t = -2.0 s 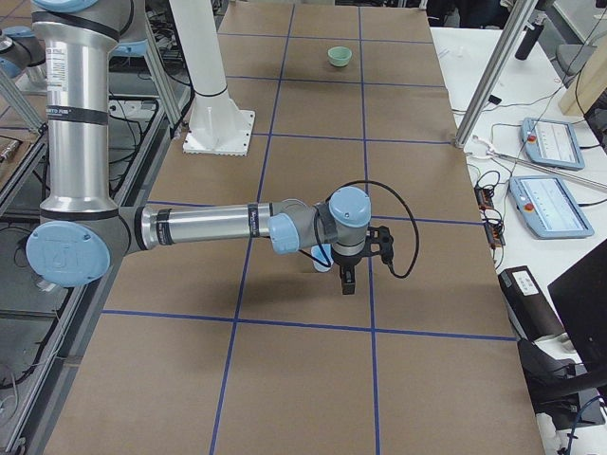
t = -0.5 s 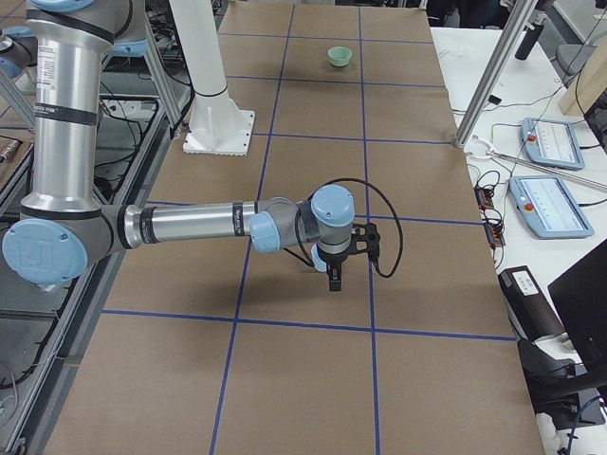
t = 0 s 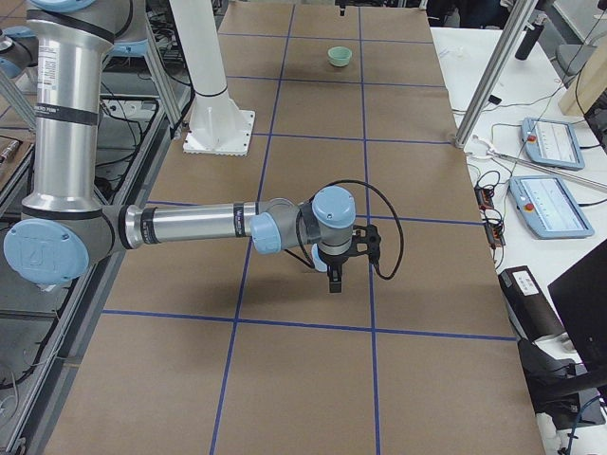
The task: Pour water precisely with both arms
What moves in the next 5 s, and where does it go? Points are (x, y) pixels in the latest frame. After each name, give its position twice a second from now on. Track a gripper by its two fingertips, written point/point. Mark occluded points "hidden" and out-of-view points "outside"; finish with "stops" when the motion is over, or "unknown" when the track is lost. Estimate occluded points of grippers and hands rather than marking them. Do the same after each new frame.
light green bowl: (340, 56) (340, 56) (340, 56) (345, 58) (351, 60) (346, 79) (340, 100) (333, 114) (327, 126) stops
robot's left gripper: (344, 12)/(342, 18) (344, 34)/(343, 41) (341, 46)/(339, 53) (342, 53)/(340, 57) (350, 58)/(350, 58) (354, 70)/(354, 71) (341, 98)/(341, 98) (332, 118)/(332, 118) (329, 122)/(329, 122) stops

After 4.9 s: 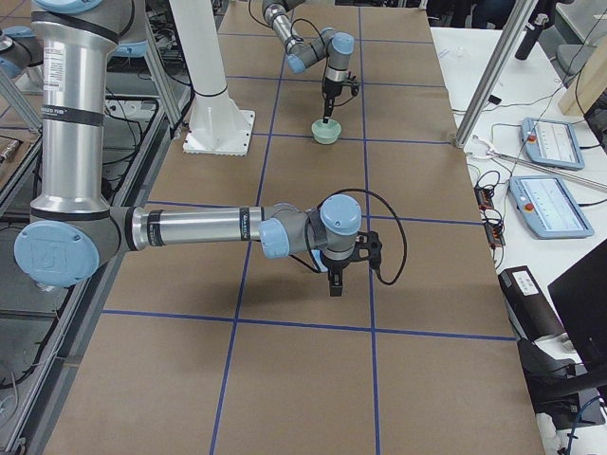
robot's left gripper: (327, 121)/(327, 125) (334, 110)/(334, 118) (338, 97)/(338, 106) stops
robot's right gripper: (333, 260)/(334, 290) (339, 253)/(343, 283) (338, 234)/(349, 259) (322, 230)/(336, 253) (313, 247)/(329, 270) (304, 248)/(321, 270) (304, 250)/(320, 271) (307, 252)/(323, 273) (311, 249)/(327, 269) (315, 251)/(330, 271) (319, 246)/(335, 267)

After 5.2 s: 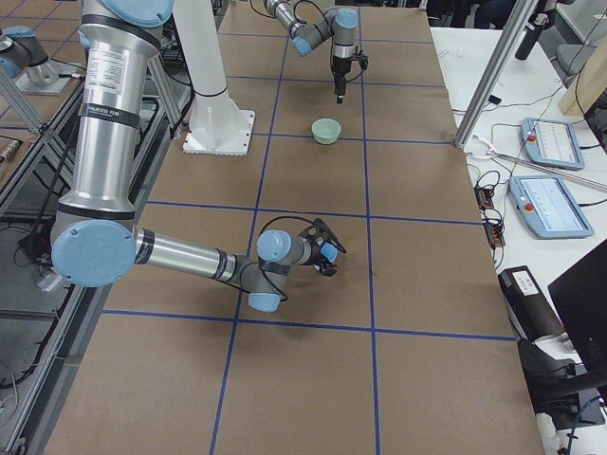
light blue cup: (324, 256) (324, 256) (324, 256) (327, 252) (338, 235) (364, 203) (357, 177) (344, 151) (335, 134) (331, 129) (330, 130)
robot's left gripper: (338, 97)/(341, 105) (339, 97)/(341, 105) (339, 97)/(341, 105) (338, 97)/(341, 105) (339, 95)/(341, 103) (346, 83)/(349, 91) (349, 68)/(348, 77) stops
robot's right gripper: (320, 246)/(335, 266) (320, 246)/(335, 265) (319, 248)/(333, 267) (321, 247)/(333, 263) (333, 230)/(345, 244) (361, 198)/(372, 210) (354, 161)/(365, 170) (339, 138)/(349, 144) (330, 131)/(340, 136) (327, 127)/(336, 131) (327, 131)/(336, 132)

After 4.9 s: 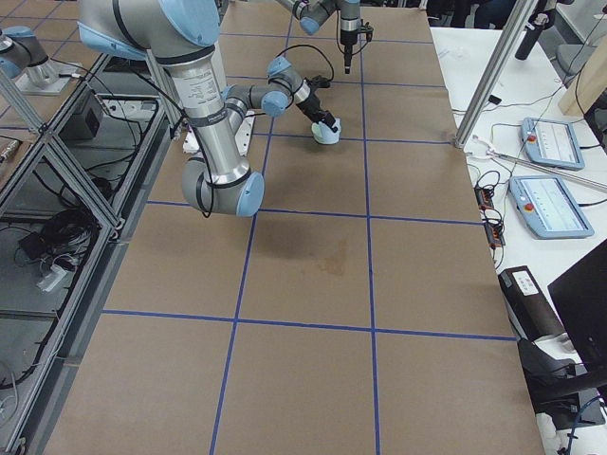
robot's right gripper: (327, 130)/(336, 132) (326, 132)/(337, 131) (325, 133)/(335, 129) (325, 130)/(336, 125) (326, 132)/(338, 125) (327, 131)/(339, 123) (326, 131)/(338, 122) (325, 130)/(337, 120) (324, 130)/(336, 120) (325, 130)/(336, 119) (325, 125)/(337, 115)

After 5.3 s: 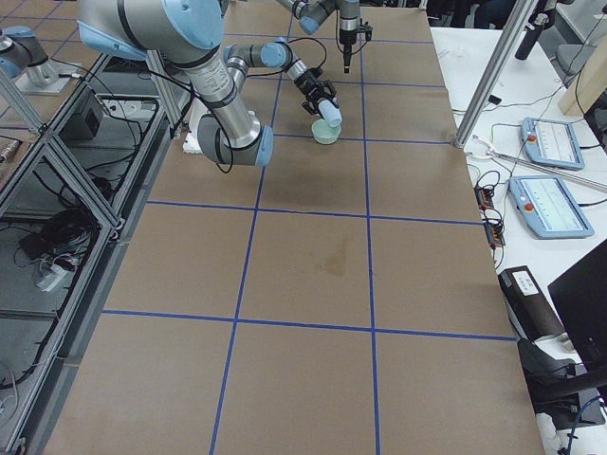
light blue cup: (330, 113) (337, 132) (344, 151) (347, 175) (340, 212) (341, 226) (344, 238) (345, 248) (347, 251) (348, 254) (350, 256)
robot's right gripper: (326, 120)/(338, 110) (329, 124)/(341, 118) (339, 137)/(349, 141) (347, 171)/(356, 179) (338, 206)/(346, 220) (337, 229)/(342, 244) (340, 235)/(344, 252) (345, 241)/(349, 257) (348, 245)/(351, 262) stops

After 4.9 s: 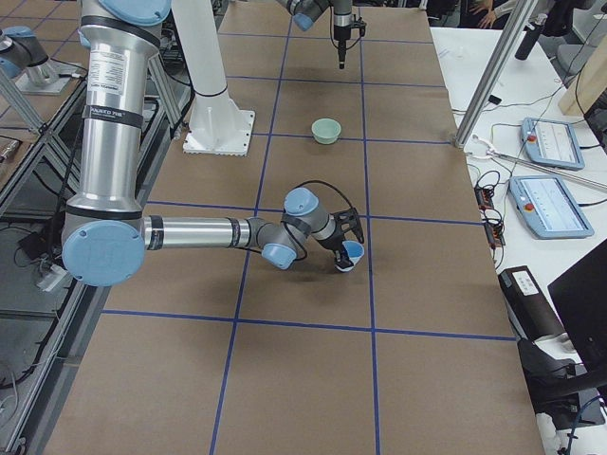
light green bowl: (326, 131) (326, 131) (326, 131) (326, 131) (326, 131) (326, 131) (326, 131) (326, 131) (327, 130) (331, 120) (335, 111)
robot's left gripper: (343, 63)/(343, 71) (343, 63)/(343, 71) (344, 62)/(343, 71) (344, 62)/(343, 70) (343, 62)/(343, 70) (344, 66)/(344, 74) (335, 95)/(338, 103) (330, 110)/(332, 118) (329, 120)/(330, 127) (328, 124)/(329, 127) (333, 119)/(333, 119)
robot's right gripper: (348, 248)/(352, 265) (351, 248)/(356, 265) (351, 249)/(356, 268) (349, 240)/(355, 264) (353, 237)/(360, 262) (368, 237)/(374, 264) (383, 242)/(392, 270) (378, 244)/(390, 272) (373, 242)/(385, 270) stops

